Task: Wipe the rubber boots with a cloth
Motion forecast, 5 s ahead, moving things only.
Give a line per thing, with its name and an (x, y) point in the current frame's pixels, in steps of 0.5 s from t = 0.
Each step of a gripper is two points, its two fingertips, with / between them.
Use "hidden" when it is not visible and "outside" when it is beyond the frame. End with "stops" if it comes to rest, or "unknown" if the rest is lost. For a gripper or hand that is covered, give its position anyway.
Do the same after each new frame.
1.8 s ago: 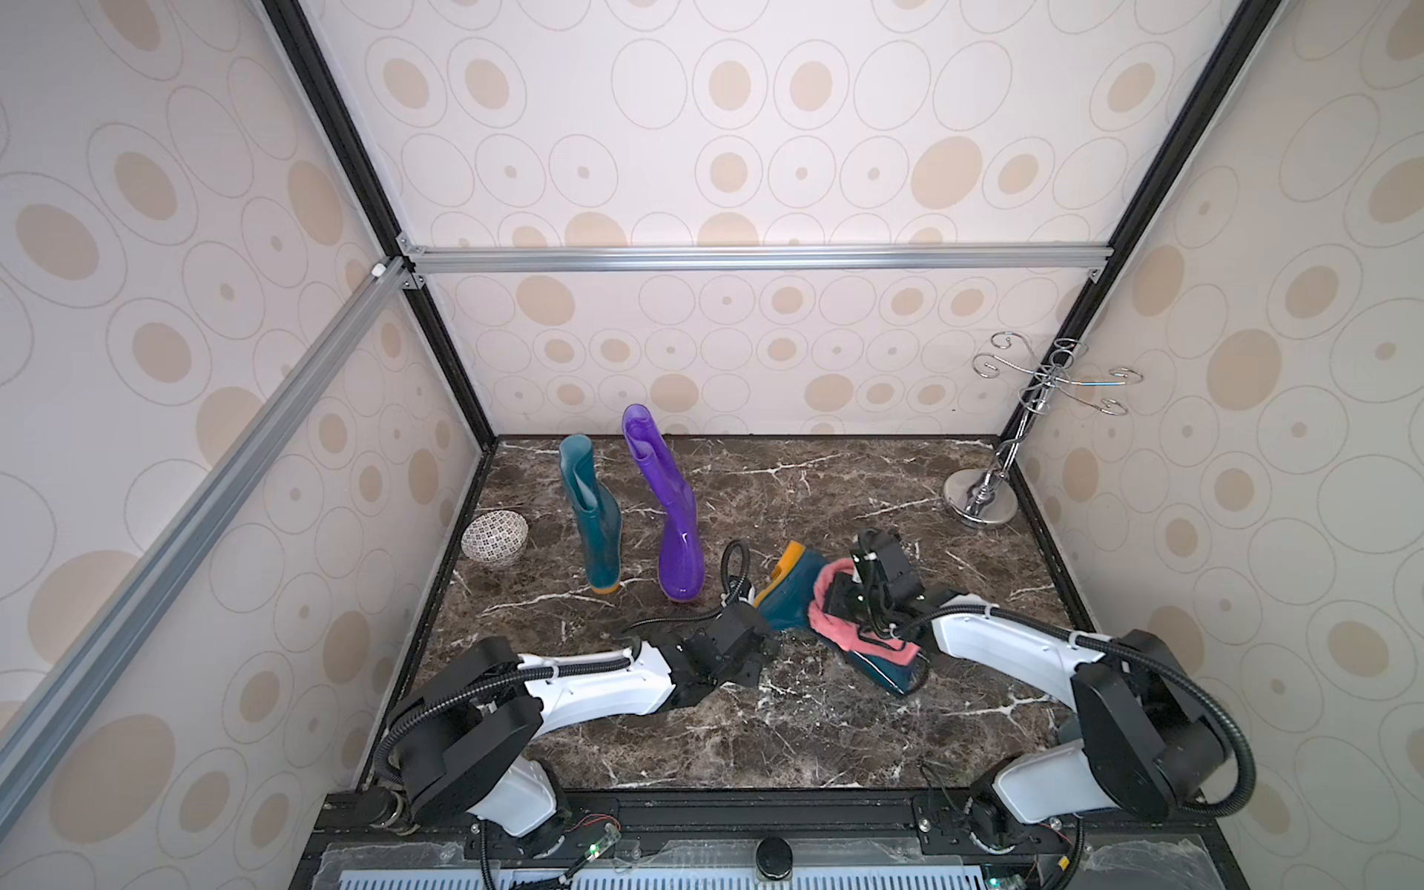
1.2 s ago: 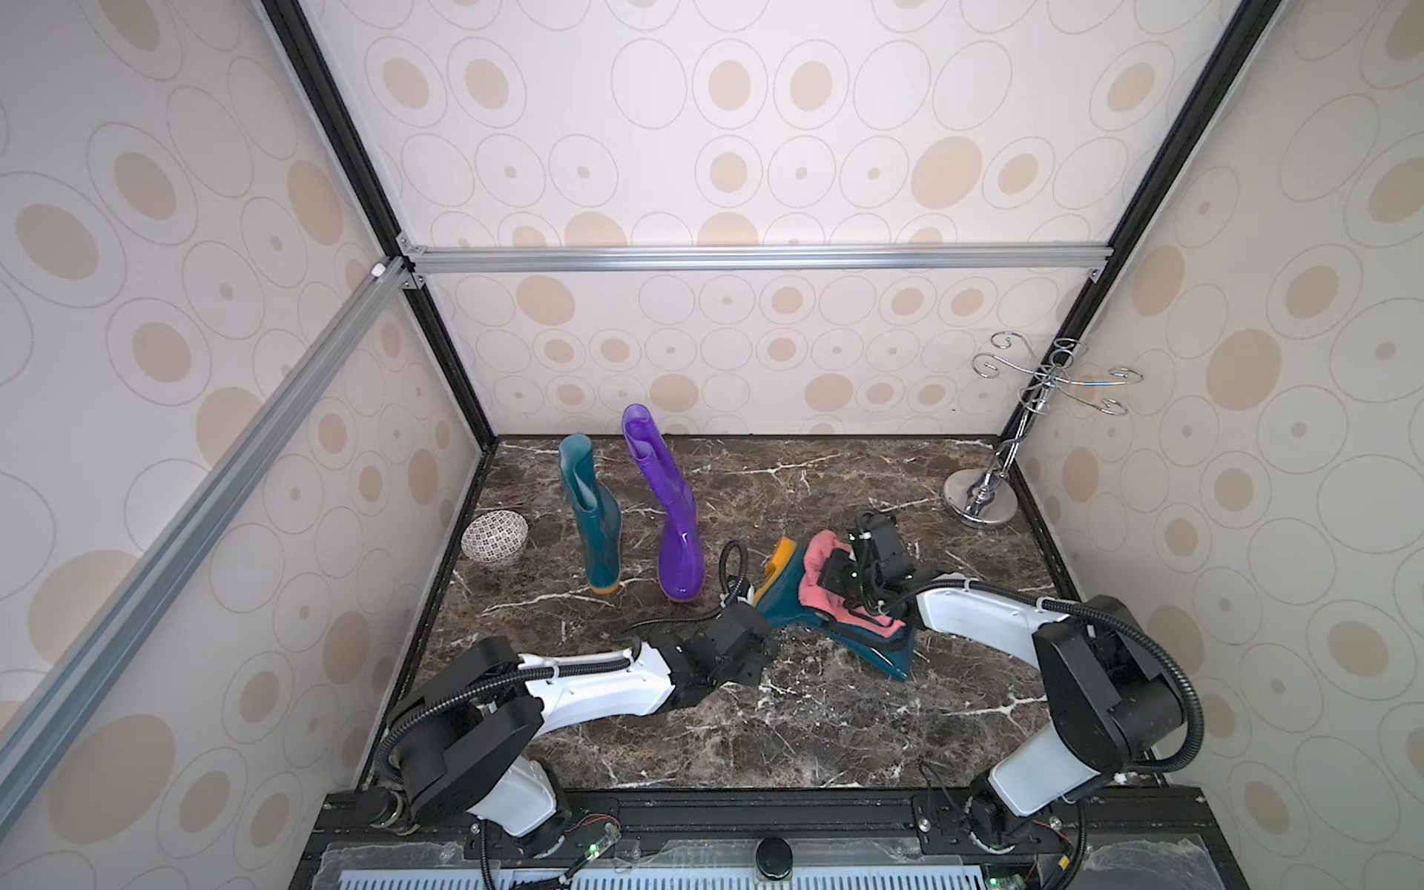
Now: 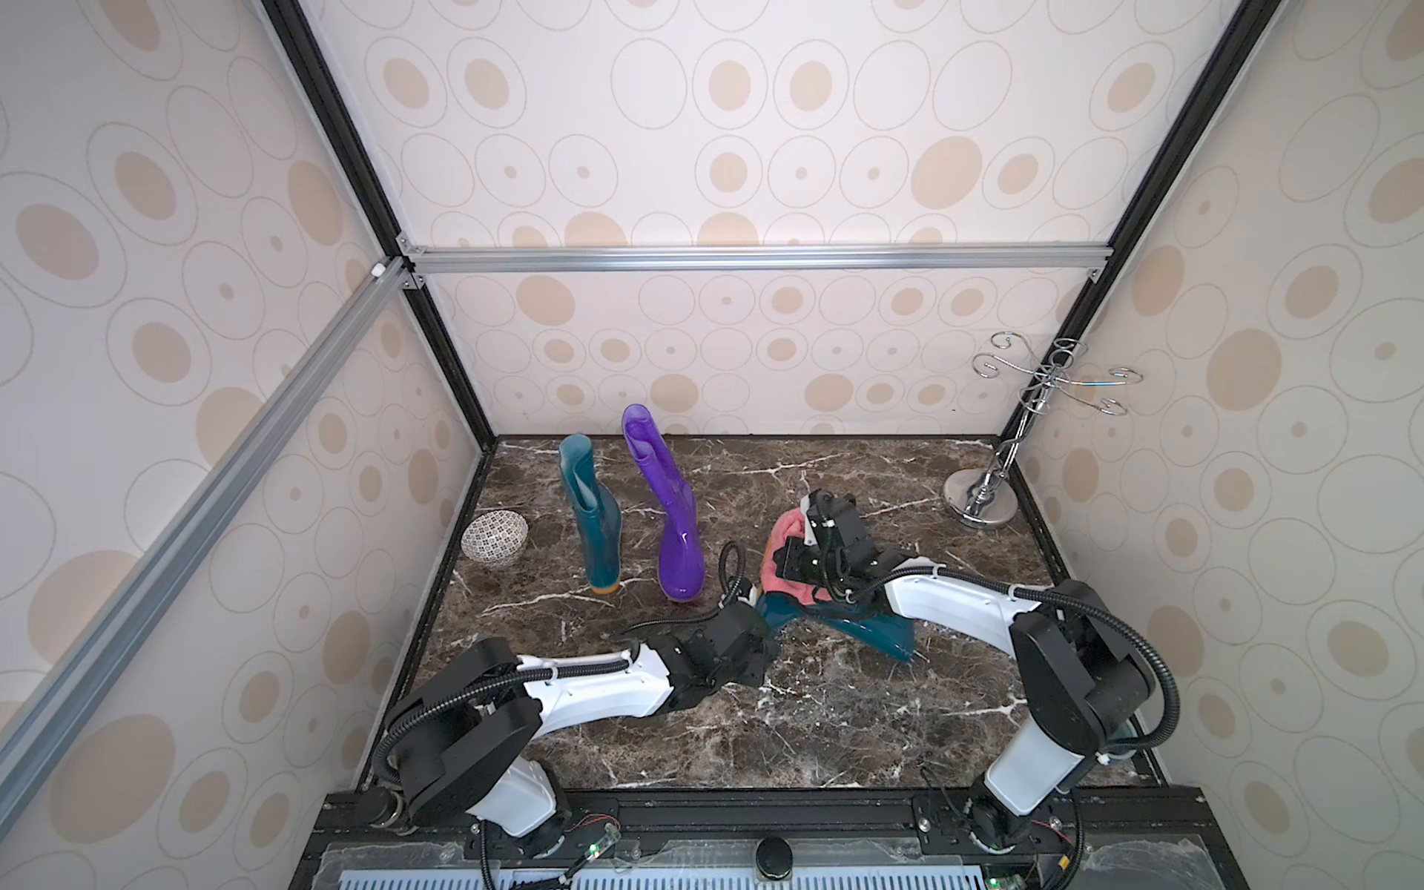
pink cloth: (797, 561) (859, 605) (827, 604) (772, 578) (806, 602) (800, 608) (836, 609) (854, 637) (824, 627) (829, 611) (903, 659)
robot's right gripper: (778, 554)/(778, 554) (856, 598)/(857, 598) (809, 602)/(810, 602) (760, 593)/(761, 593) (813, 617)/(813, 617) (790, 617)/(791, 618) (826, 590)/(826, 591) (885, 625)/(886, 625) (783, 604)/(784, 604) (832, 601)/(832, 601) (919, 622)/(920, 622)

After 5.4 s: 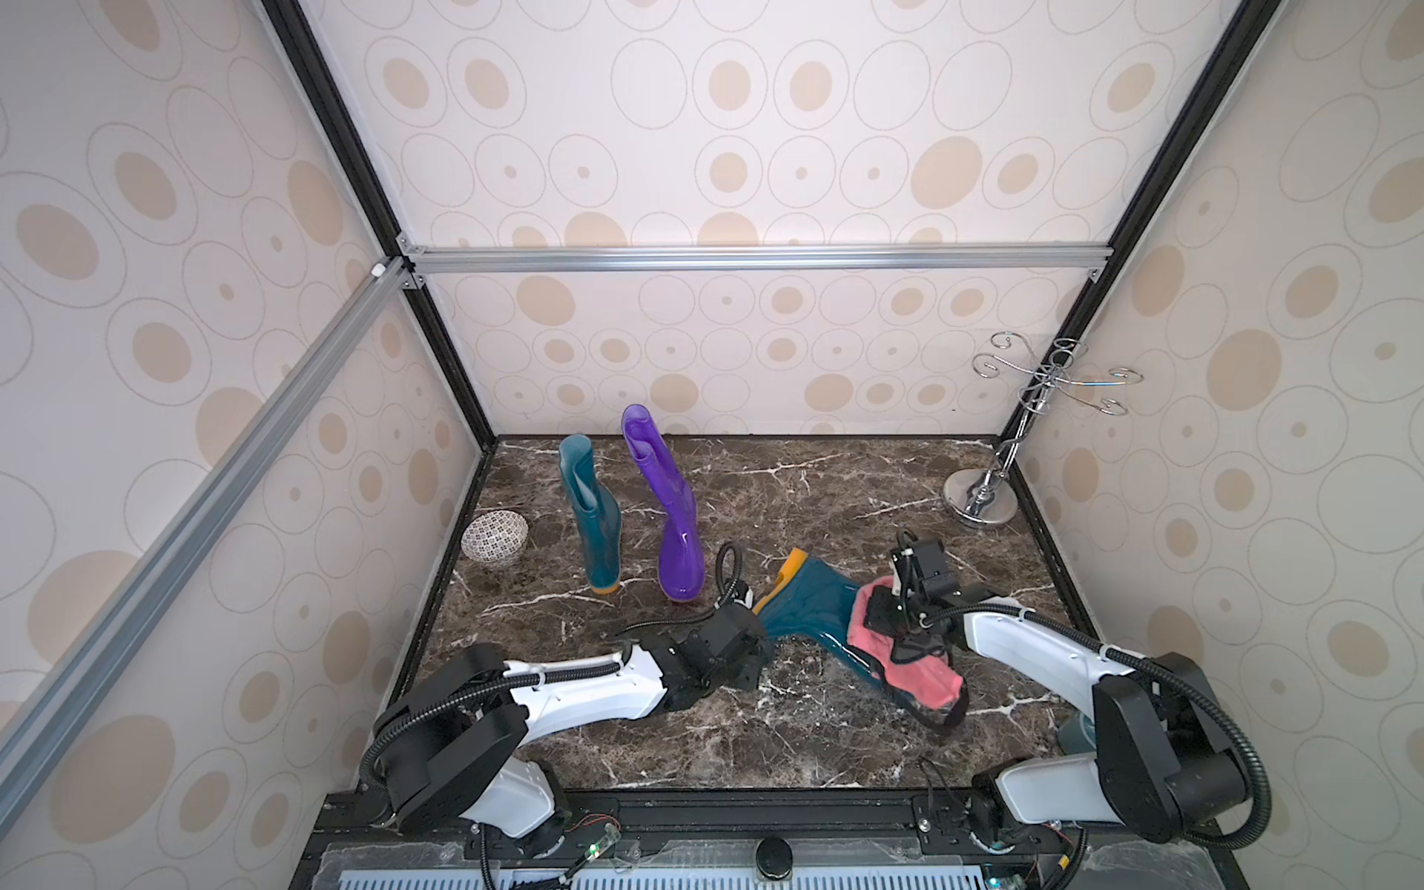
teal rubber boot with yellow sole: (843, 623) (848, 625) (848, 636) (846, 639) (846, 636) (850, 632) (847, 631) (848, 629) (869, 625) (862, 583) (834, 535)
pink cloth: (901, 652) (844, 590) (894, 636) (850, 645) (788, 607) (784, 623) (802, 637) (879, 614) (933, 560) (991, 548) (1041, 547)
robot's left gripper: (748, 653)/(753, 654) (748, 654)/(753, 654) (748, 654)/(754, 655) (748, 654)/(754, 655) (748, 654)/(754, 655) (749, 654)/(754, 655) (750, 652)/(755, 653) (743, 652)/(748, 653) (789, 651)/(794, 651) (771, 575)/(777, 576) (789, 499)/(794, 503)
robot's right gripper: (871, 609)/(871, 609) (839, 562)/(840, 562) (914, 612)/(915, 612) (832, 640)/(832, 640) (772, 617)/(772, 617) (783, 661)/(783, 661) (804, 645)/(805, 645) (894, 611)/(895, 611) (963, 546)/(963, 546) (999, 548)/(1000, 548) (1089, 549)/(1090, 549)

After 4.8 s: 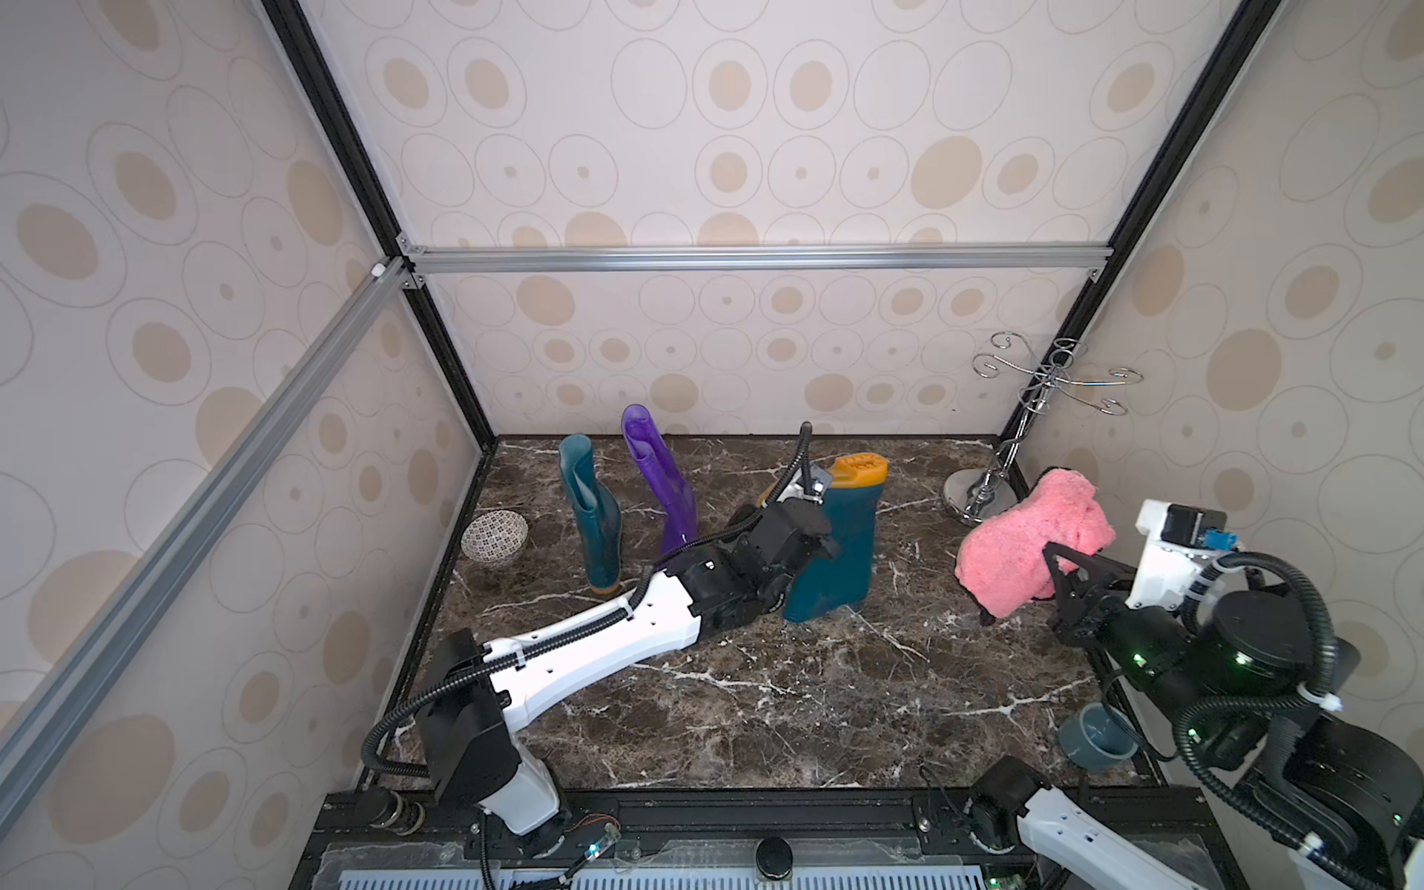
teal rubber boot with yellow sole: (834, 541) (833, 527) (838, 522) (863, 551) (860, 582) (855, 605) (847, 617) (848, 630) stops
pink cloth: (1032, 545) (1055, 550) (1068, 557) (1052, 570) (1044, 579) (975, 586) (933, 599) (921, 599) (929, 592) stops
robot's left gripper: (773, 504)/(778, 508) (805, 535)/(807, 538) (801, 456)/(805, 460) (864, 565)/(865, 568) (833, 608)/(837, 615) (811, 613)/(830, 652) (804, 639)/(816, 692) (822, 656)/(840, 722) (826, 704)/(852, 757) (832, 701)/(858, 744) (840, 709)/(855, 733)
robot's right gripper: (1051, 543)/(1052, 543) (1095, 556)/(1096, 556) (1090, 552)/(1091, 552) (1078, 572)/(1079, 572) (1067, 577)/(1067, 577) (987, 576)/(988, 576) (944, 587)/(945, 587) (934, 586)/(935, 586) (945, 578)/(946, 578) stops

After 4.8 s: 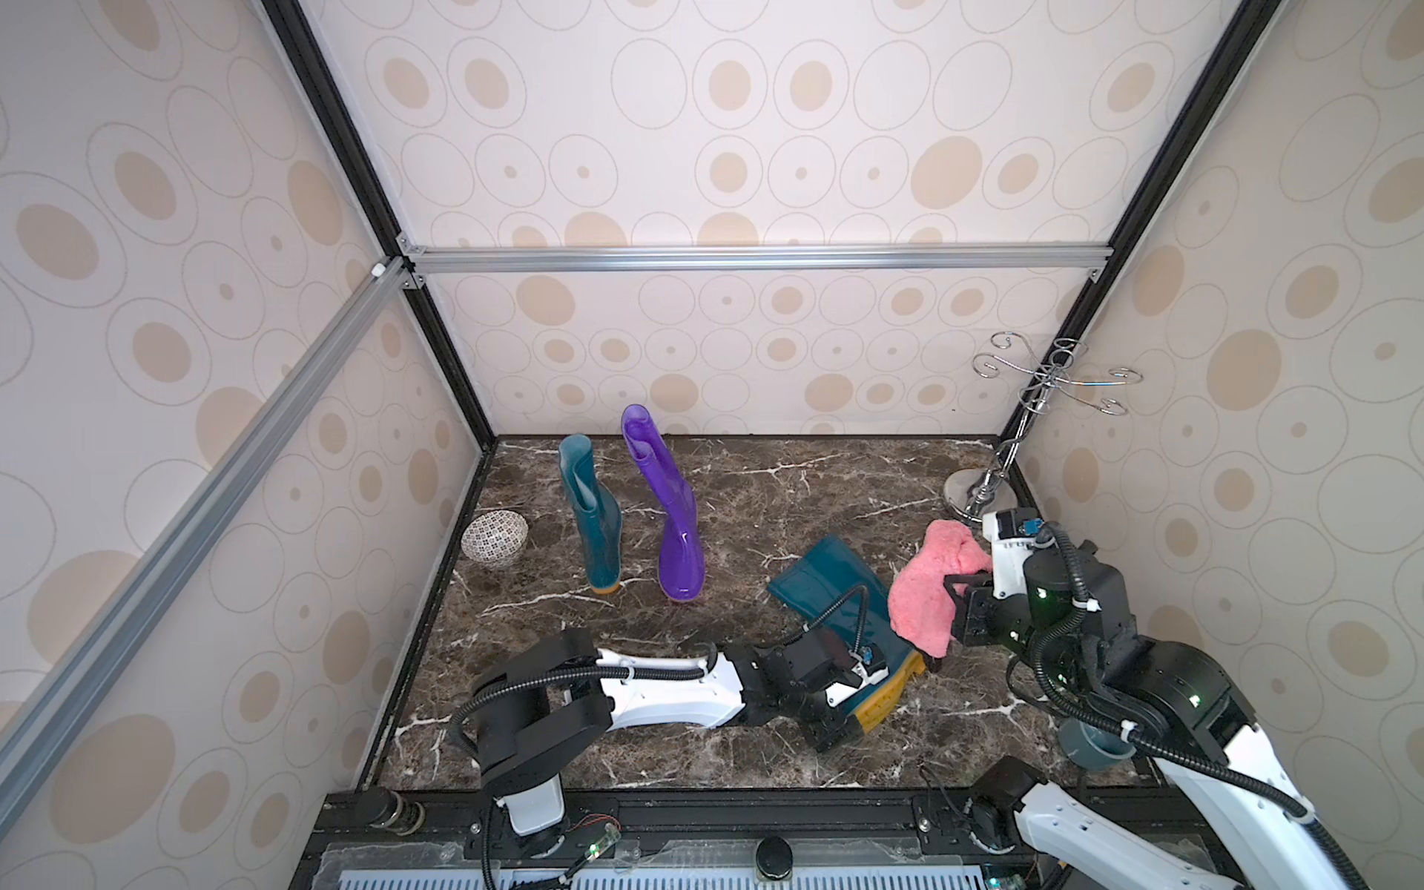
teal rubber boot with yellow sole: (852, 634) (850, 634) (836, 631) (801, 624) (798, 638) (811, 650) (815, 650) (819, 650) (829, 651) (827, 652) (812, 644)
pink cloth: (937, 587) (934, 590) (920, 599) (880, 616) (880, 611) (868, 626) (834, 660) (839, 660) (837, 632) (817, 604) (799, 589)
robot's left gripper: (838, 700)/(860, 736) (838, 711)/(852, 734) (846, 719)/(849, 723) (797, 710)/(799, 713) (812, 729)/(814, 733) (811, 755)/(812, 760) (810, 748)/(810, 753) (807, 744)/(808, 748) stops
robot's right gripper: (949, 576)/(950, 576) (948, 579)/(949, 579) (941, 585)/(941, 585) (868, 607)/(869, 607) (907, 583)/(908, 583) (859, 614)/(859, 614) (844, 672)/(844, 672) (871, 674)/(872, 674) (836, 634)/(836, 634) (791, 592)/(791, 592) (769, 552)/(770, 552)

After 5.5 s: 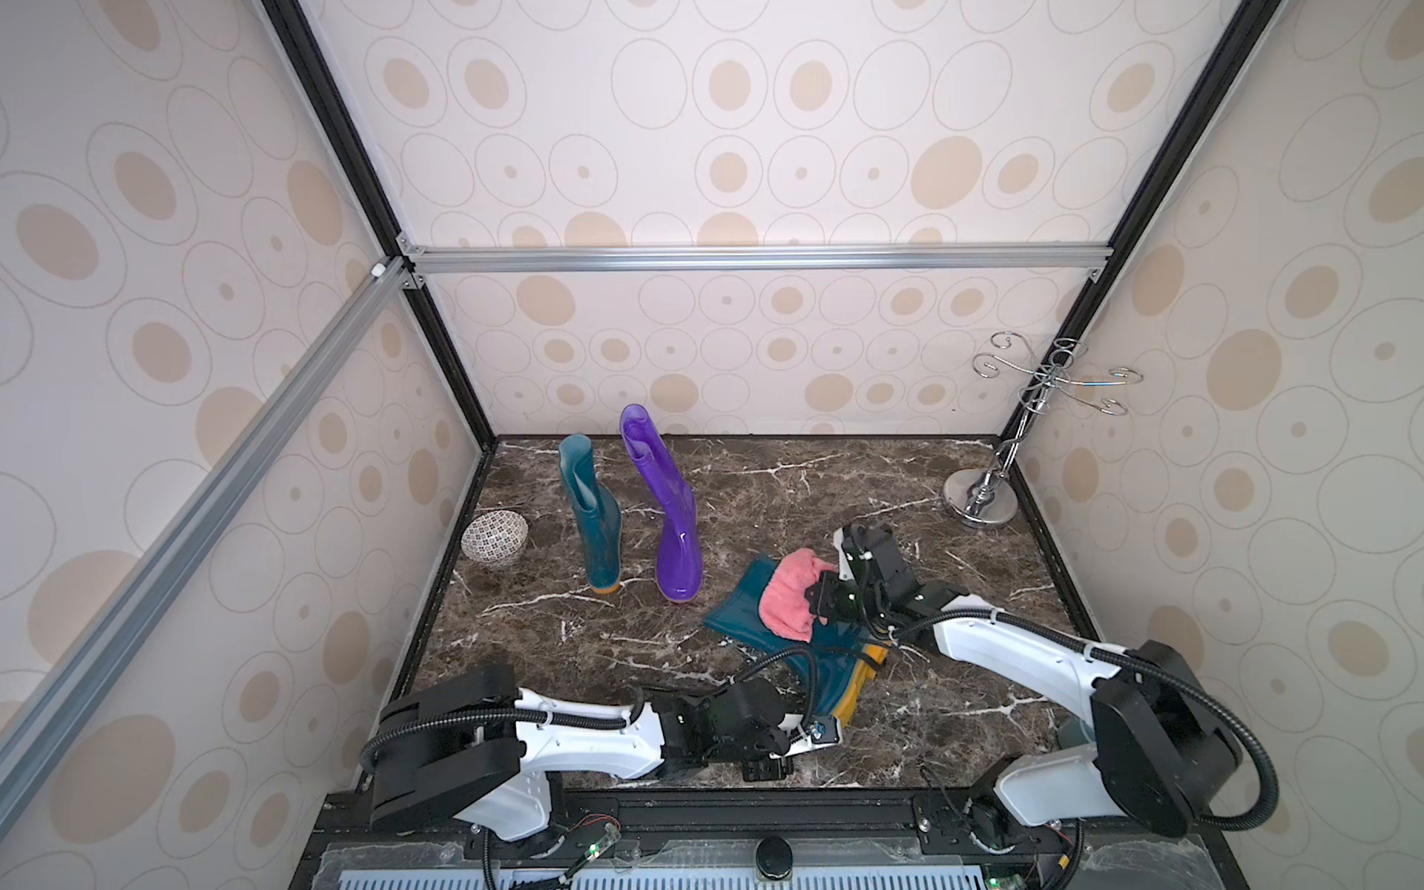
pink cloth: (799, 594) (874, 625) (834, 619) (814, 595) (832, 590) (860, 614) (888, 639) (857, 607) (823, 578) (870, 613) (886, 632)
robot's right gripper: (812, 592)/(813, 592) (894, 637)/(895, 637) (831, 624)/(831, 624) (811, 562)/(812, 562) (832, 598)/(833, 598) (893, 636)/(893, 636) (889, 632)/(889, 632) (837, 590)/(838, 590) (817, 557)/(818, 558) (891, 631)/(891, 631) (894, 615)/(895, 615)

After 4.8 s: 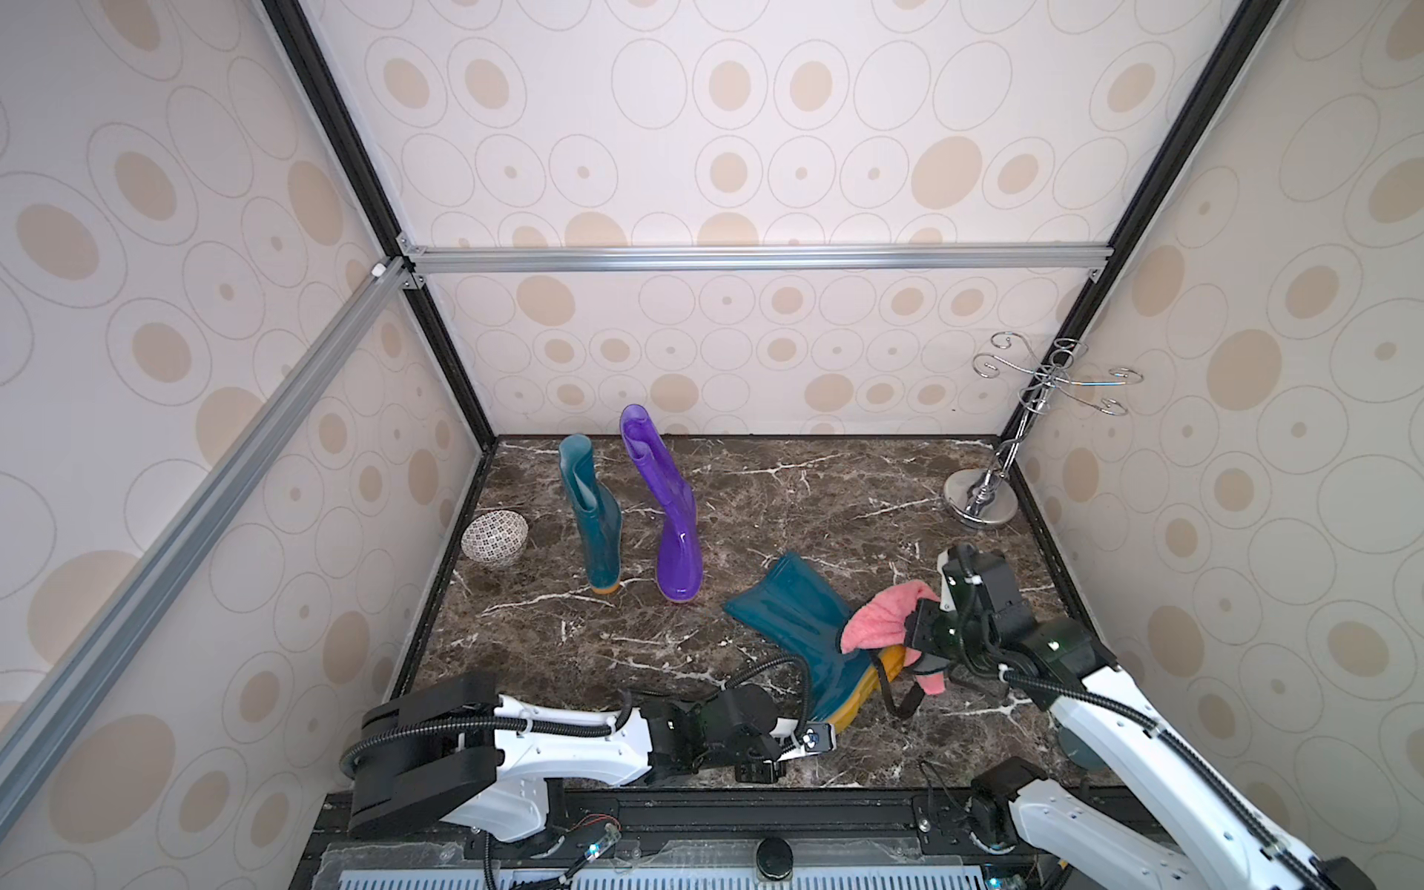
teal rubber boot with yellow sole: (817, 636) (814, 636) (802, 629) (790, 621) (772, 621) (788, 636) (810, 645) stops
pink cloth: (894, 632) (874, 632) (861, 597) (848, 563) (839, 596) (834, 578) (810, 616) (790, 625) (774, 592) (855, 593) (914, 570)
robot's left gripper: (799, 735)/(800, 740) (798, 740)/(798, 744) (798, 743)/(798, 748) (765, 716)/(766, 720) (764, 721)/(765, 726) (780, 742)/(780, 746) (793, 749)/(793, 753) stops
robot's right gripper: (911, 618)/(912, 618) (867, 616)/(868, 616) (828, 547)/(828, 547) (860, 550)/(860, 550) (856, 595)/(856, 595) (845, 565)/(846, 565) (821, 613)/(821, 613) (797, 624)/(798, 624) (766, 589)/(767, 589) (829, 588)/(829, 588) (926, 562)/(926, 562)

